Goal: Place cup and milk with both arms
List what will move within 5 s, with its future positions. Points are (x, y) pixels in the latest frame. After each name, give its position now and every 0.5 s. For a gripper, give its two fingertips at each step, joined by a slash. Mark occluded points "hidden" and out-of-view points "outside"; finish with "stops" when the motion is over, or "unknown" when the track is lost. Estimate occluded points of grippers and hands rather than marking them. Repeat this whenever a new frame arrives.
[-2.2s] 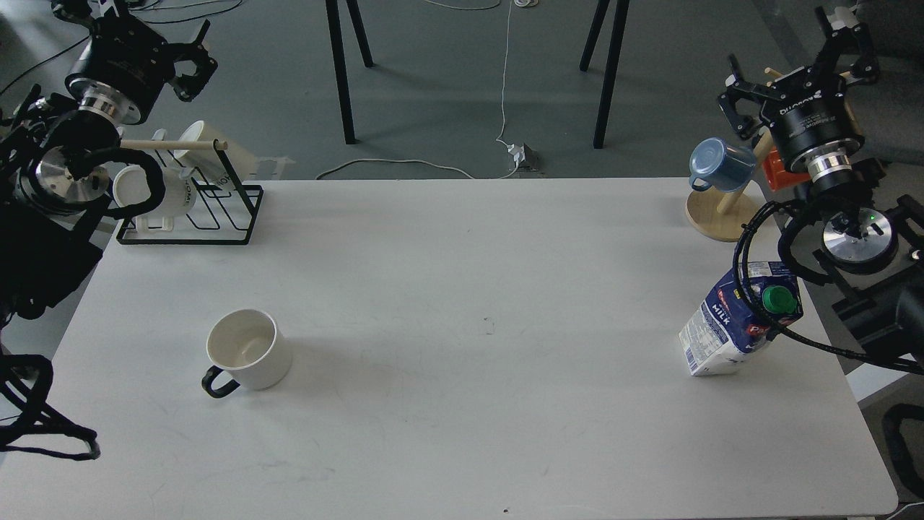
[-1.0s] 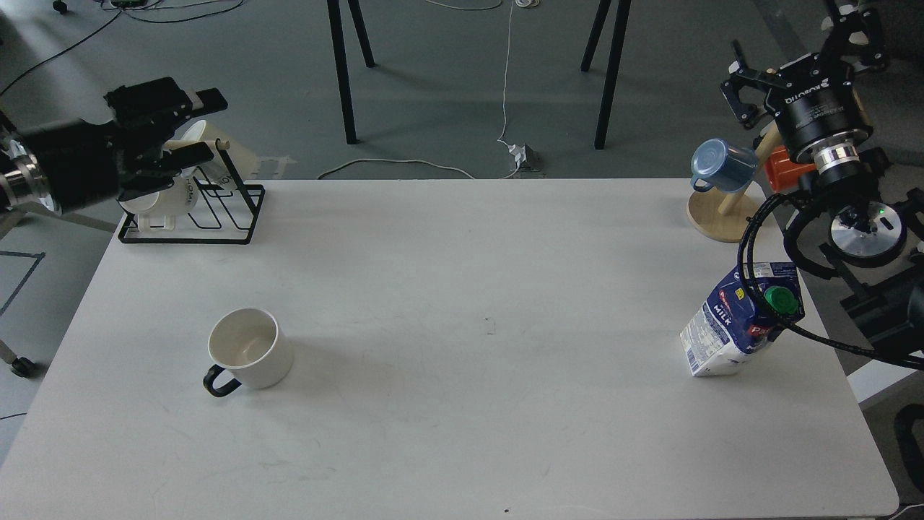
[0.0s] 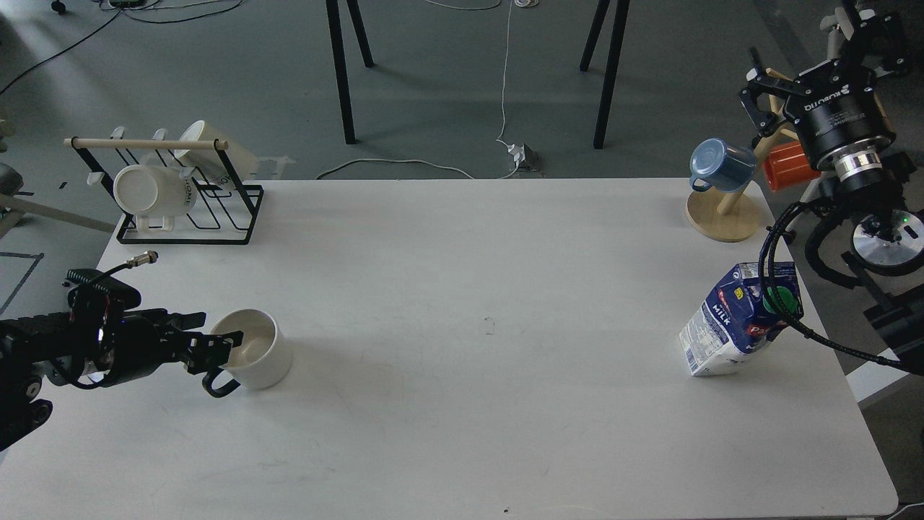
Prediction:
white cup with black handle: (248, 350) (262, 337) (344, 320) (420, 322) (445, 334) (470, 347) stops
robot's left gripper: (229, 340)/(204, 330) (225, 333)/(225, 333) (332, 295)/(332, 295) (435, 320)/(433, 318) (460, 327)/(445, 312) (466, 291)/(439, 272) (395, 81)/(385, 136) (224, 4)/(281, 69) (186, 24)/(245, 83) (168, 26)/(226, 86) (165, 32)/(223, 92)
robot's right gripper: (832, 4)/(748, 50) (832, 6)/(749, 52) outside/(753, 38) outside outside outside outside/(832, 47) outside/(852, 229) (861, 363)/(788, 385) (796, 345)/(727, 362) (774, 327)/(706, 343)

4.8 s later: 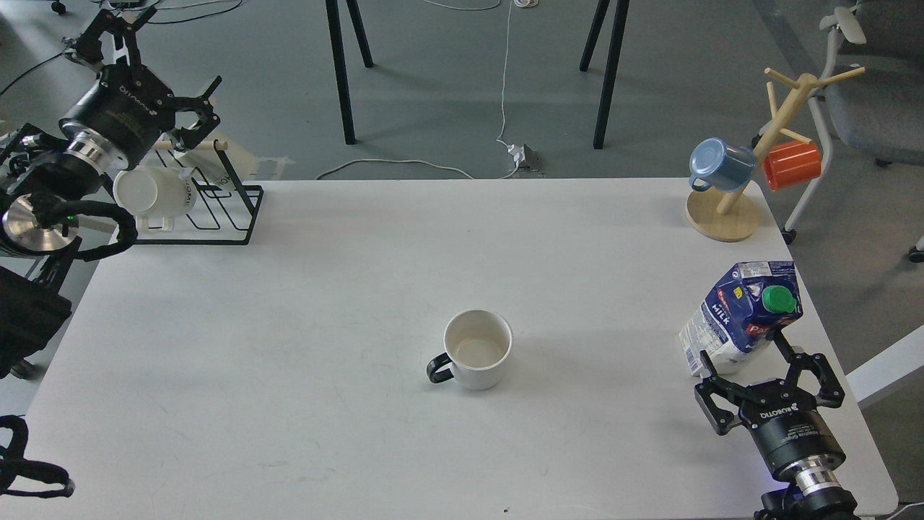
white cup with black handle: (475, 350) (475, 350) (475, 350) (475, 350) (475, 350) (475, 350) (473, 350) (456, 356) stops
blue and white milk carton with green cap: (739, 319) (741, 315) (741, 315) (741, 315) (743, 314) (663, 312) (555, 325) (534, 340) stops
robot's left gripper: (168, 30)/(226, 90) (163, 35)/(221, 94) (170, 41)/(226, 101) (150, 52)/(206, 111) (141, 59)/(196, 117) (139, 61)/(194, 119) (117, 59)/(172, 119) (126, 63)/(179, 123) (126, 60)/(180, 120) (122, 55)/(177, 115) (121, 51)/(187, 104)
robot's right gripper: (767, 335)/(699, 352) (781, 321)/(712, 336) (788, 327)/(719, 343) (784, 308)/(716, 325) (755, 310)/(722, 318) (681, 307)/(648, 318) (564, 323)/(533, 339) (546, 345)/(512, 363) (565, 344)/(508, 374) (637, 371)/(578, 408) (855, 142)/(770, 190)

